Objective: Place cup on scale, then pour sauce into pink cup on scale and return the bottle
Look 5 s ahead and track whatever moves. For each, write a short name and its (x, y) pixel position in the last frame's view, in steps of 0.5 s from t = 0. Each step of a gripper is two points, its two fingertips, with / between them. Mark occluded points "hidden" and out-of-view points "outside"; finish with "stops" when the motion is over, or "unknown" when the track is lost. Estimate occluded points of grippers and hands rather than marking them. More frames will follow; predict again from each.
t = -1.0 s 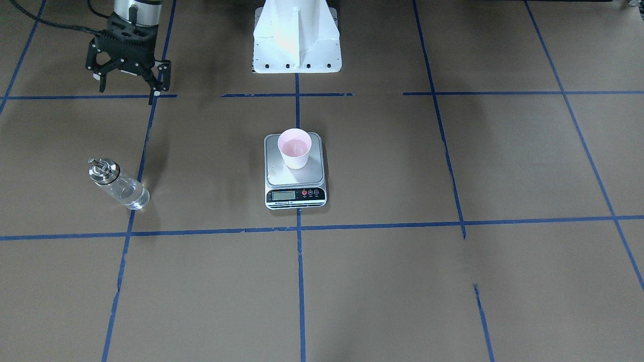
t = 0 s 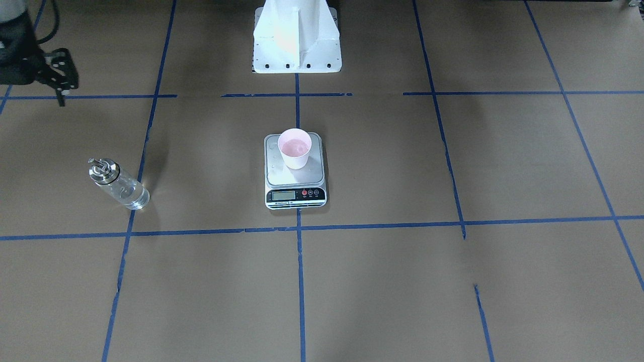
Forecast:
robot's right gripper: (63, 102)/outside outside outside outside outside outside outside outside outside outside outside

